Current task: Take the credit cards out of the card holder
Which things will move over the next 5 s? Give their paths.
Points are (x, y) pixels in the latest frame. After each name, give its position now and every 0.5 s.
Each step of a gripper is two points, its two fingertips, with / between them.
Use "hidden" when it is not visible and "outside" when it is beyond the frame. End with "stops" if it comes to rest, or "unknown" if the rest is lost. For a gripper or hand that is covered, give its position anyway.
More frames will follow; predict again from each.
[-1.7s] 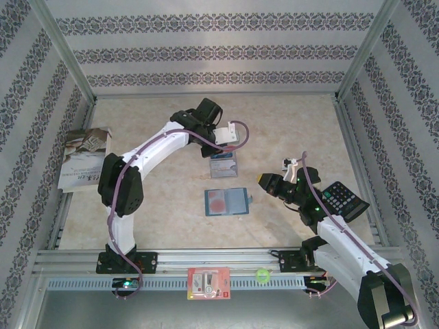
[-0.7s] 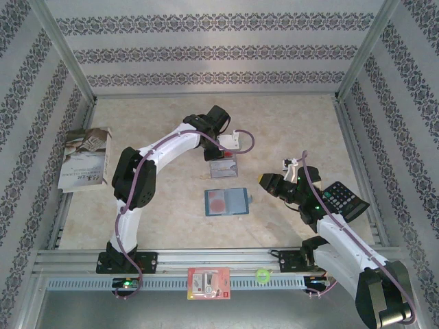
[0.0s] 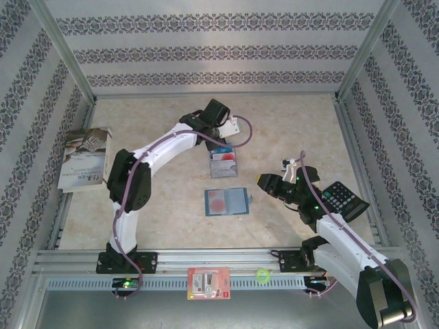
robot's left gripper: (217, 133)/(220, 142) (179, 123)/(204, 132) (165, 161)/(186, 160) (166, 172)/(185, 170) (185, 189)/(194, 188) (202, 201)/(205, 201) (212, 199)/(212, 199) stops
robot's right gripper: (255, 179)/(258, 180) (230, 196)/(237, 196) (212, 202)/(220, 198) (213, 206)/(219, 202) (216, 203)/(216, 203) (219, 202)/(219, 202) (218, 202)/(218, 202) (225, 202)/(225, 202) (238, 195)/(246, 195) (223, 201)/(226, 201) (233, 198)/(238, 198)

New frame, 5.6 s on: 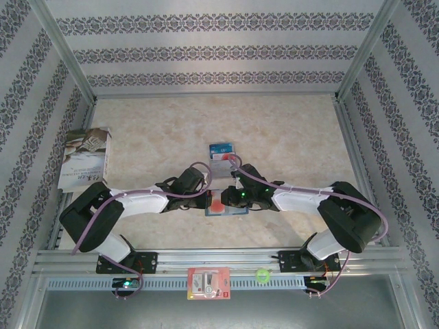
red and white credit card: (217, 202) (216, 202) (216, 202) (218, 202) (219, 202) (220, 202) (222, 202) (232, 194) (231, 183) (224, 170) (223, 163)
robot's left gripper: (210, 201)/(211, 201) (209, 201)/(209, 201) (210, 201)/(210, 201) (210, 201)/(211, 201) (211, 202)/(211, 202) (211, 202)/(211, 202) (211, 202)/(211, 202) (210, 202)/(211, 202) (211, 184)/(219, 186) (216, 177)/(220, 179) (218, 176)/(218, 176)
robot's right gripper: (222, 200)/(225, 200) (222, 200)/(225, 201) (221, 200)/(224, 201) (224, 200)/(224, 200) (225, 201)/(228, 202) (228, 201)/(229, 201) (227, 201)/(231, 203) (237, 197)/(237, 197) (238, 178)/(238, 178) (230, 173)/(230, 173) (227, 174)/(227, 174)

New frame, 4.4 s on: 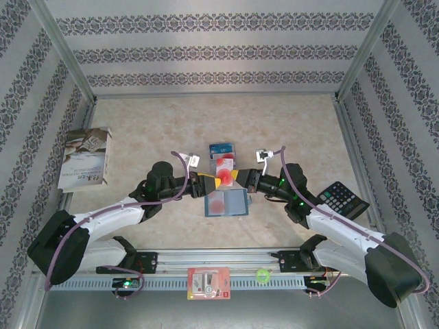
red and white credit card: (224, 172) (224, 165) (223, 158) (223, 151) (224, 150) (224, 156) stops
robot's left gripper: (215, 179)/(220, 181) (218, 176)/(219, 176) (220, 172)/(220, 172) (219, 152)/(219, 152) (222, 150)/(222, 151) (222, 153)/(222, 154) (219, 153)/(219, 153) (220, 146)/(221, 154) (199, 114)/(215, 126) (165, 164)/(184, 166) (166, 175)/(181, 176)
robot's right gripper: (232, 172)/(232, 172) (227, 174)/(227, 174) (236, 176)/(237, 176) (251, 181)/(253, 182) (253, 182)/(255, 182) (255, 182)/(256, 182) (256, 181)/(257, 182) (256, 181)/(258, 182) (234, 195)/(240, 196) (211, 205)/(219, 201) (213, 205)/(215, 203)

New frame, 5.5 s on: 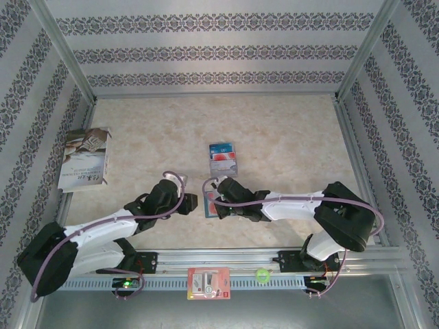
robot's left gripper: (190, 197)/(197, 199) (208, 200)/(210, 200) (212, 201)/(212, 201) (213, 201)/(214, 201) (214, 202)/(214, 202) (215, 202)/(215, 202) (204, 196)/(211, 198) (202, 202)/(208, 203) (207, 201)/(209, 202) (208, 200)/(208, 200) (201, 197)/(204, 197)
robot's right gripper: (217, 202)/(217, 202) (214, 202)/(214, 202) (218, 203)/(218, 202) (234, 199)/(240, 198) (226, 199)/(229, 199) (242, 202)/(247, 202) (223, 194)/(227, 194) (222, 202)/(226, 202) (224, 201)/(228, 202) (226, 201)/(226, 201) (229, 198)/(229, 198)

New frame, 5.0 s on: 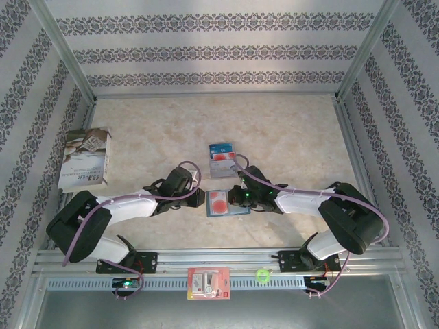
red and white credit card: (219, 203) (219, 203) (219, 202) (219, 202) (226, 201) (232, 200) (232, 200) (230, 202) (231, 193) (233, 181) (223, 176)
robot's left gripper: (201, 197)/(204, 197) (210, 199)/(212, 199) (211, 198)/(212, 199) (211, 198)/(212, 198) (211, 198)/(212, 198) (210, 197)/(213, 198) (211, 192)/(216, 193) (213, 201)/(216, 202) (213, 200)/(217, 201) (209, 176)/(214, 177) (211, 173)/(214, 174)
robot's right gripper: (229, 198)/(229, 198) (225, 199)/(228, 199) (225, 200)/(228, 200) (225, 200)/(227, 200) (233, 199)/(233, 199) (238, 196)/(239, 196) (235, 197)/(235, 197) (230, 198)/(234, 198) (233, 195)/(233, 195) (236, 180)/(236, 180) (223, 172)/(223, 172)

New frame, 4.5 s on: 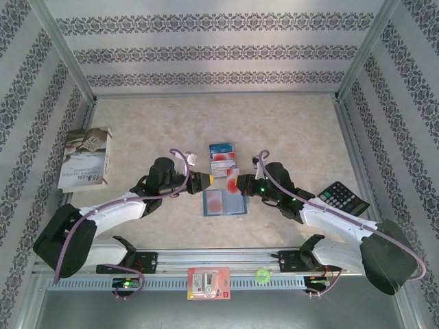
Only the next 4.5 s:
red and white credit card: (233, 181) (223, 176) (216, 172) (214, 173) (217, 165) (221, 161) (225, 156) stops
robot's left gripper: (209, 176)/(213, 178) (211, 173)/(214, 174) (208, 171)/(211, 173) (210, 172)/(210, 172) (212, 162)/(212, 162) (218, 144)/(218, 144) (227, 155)/(227, 156) (222, 154)/(222, 155) stops
robot's right gripper: (235, 180)/(236, 180) (223, 172)/(223, 172) (220, 171)/(220, 171) (218, 172)/(219, 172) (229, 169)/(231, 170) (249, 179)/(253, 181) (253, 181)/(256, 182) stops

